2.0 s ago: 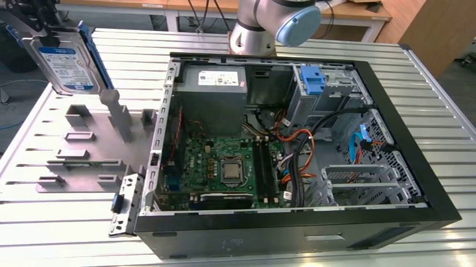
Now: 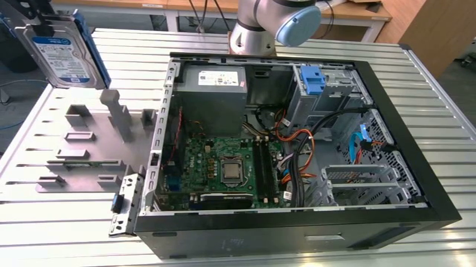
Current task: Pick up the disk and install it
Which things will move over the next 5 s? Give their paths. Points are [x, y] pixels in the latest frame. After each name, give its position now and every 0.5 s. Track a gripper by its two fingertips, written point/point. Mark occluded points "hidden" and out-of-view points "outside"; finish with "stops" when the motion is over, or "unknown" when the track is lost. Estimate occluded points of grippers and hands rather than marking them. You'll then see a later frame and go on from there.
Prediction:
hard disk in blue caddy: [62, 50] [61, 48] [60, 46] [57, 42] [54, 36] [51, 31] [49, 26] [46, 20] [44, 15] stops
black robot gripper: [45, 36]/[50, 30] [43, 33]/[48, 28] [42, 31]/[46, 26] [39, 26]/[44, 21] [36, 20]/[40, 15] outside outside outside outside outside outside

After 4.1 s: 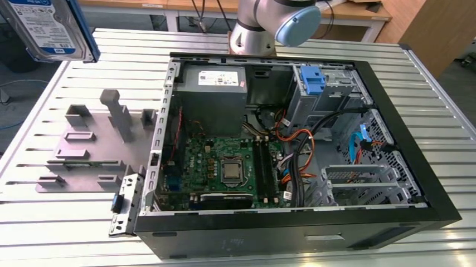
hard disk in blue caddy: [43, 14] [42, 13] [42, 12] [45, 12] [50, 12] [57, 13] [64, 13] [70, 13] [73, 13] [76, 13] [79, 14]

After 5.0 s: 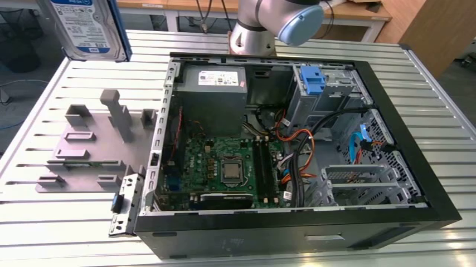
hard disk in blue caddy: [79, 14] [81, 14] [83, 14] [84, 14] [85, 14] [86, 15] [88, 15] [95, 16] [101, 16] [108, 17] [121, 18]

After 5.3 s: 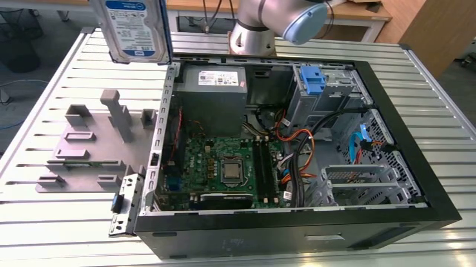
hard disk in blue caddy: [129, 19] [144, 20] [158, 21] [173, 22] [187, 23] [201, 24] [215, 25] [229, 27] [243, 28] [254, 30] [264, 31]
black robot gripper: outside outside [154, 2]/[156, 0] [170, 3]/[171, 0] [185, 4]/[186, 0] [200, 6]/[201, 1] [215, 7]/[215, 2] [230, 8]/[230, 3] [245, 9]/[245, 4] [256, 10]/[256, 5] [267, 12]/[267, 7]

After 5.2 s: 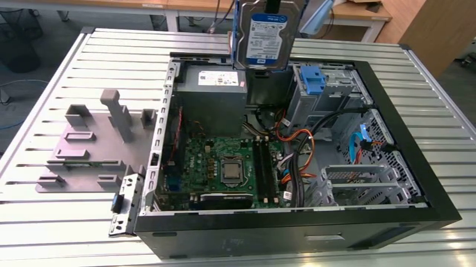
hard disk in blue caddy: [268, 32] [271, 36] [274, 39] [275, 42] [276, 44] [276, 45] [276, 45] [277, 47] [277, 49] [278, 53] [279, 58]
black robot gripper: [271, 13]/[271, 7] [275, 17]/[274, 11] [278, 21]/[277, 15] [280, 23]/[279, 17] [281, 26]/[280, 20] [281, 26]/[280, 20] [281, 27]/[280, 21] [281, 29]/[280, 23] [282, 32]/[281, 26] [283, 35]/[282, 29] [284, 40]/[283, 34]

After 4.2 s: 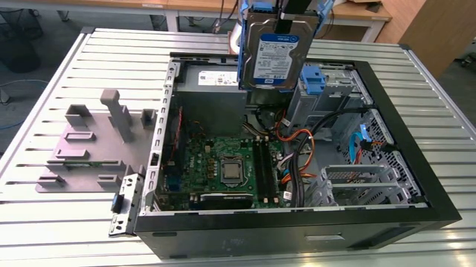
hard disk in blue caddy: [277, 50] [278, 55] [279, 60] [280, 64] [281, 68] [282, 73] [283, 78] [284, 83] [286, 89] [287, 96] [289, 104]
black robot gripper: [283, 33]/[281, 27] [284, 37]/[282, 31] [285, 42]/[283, 36] [286, 47]/[285, 41] [287, 52]/[286, 45] [289, 57]/[287, 50] [290, 62]/[288, 55] [292, 67]/[290, 60] [293, 74]/[291, 67] [295, 81]/[293, 74] [298, 90]/[296, 82]

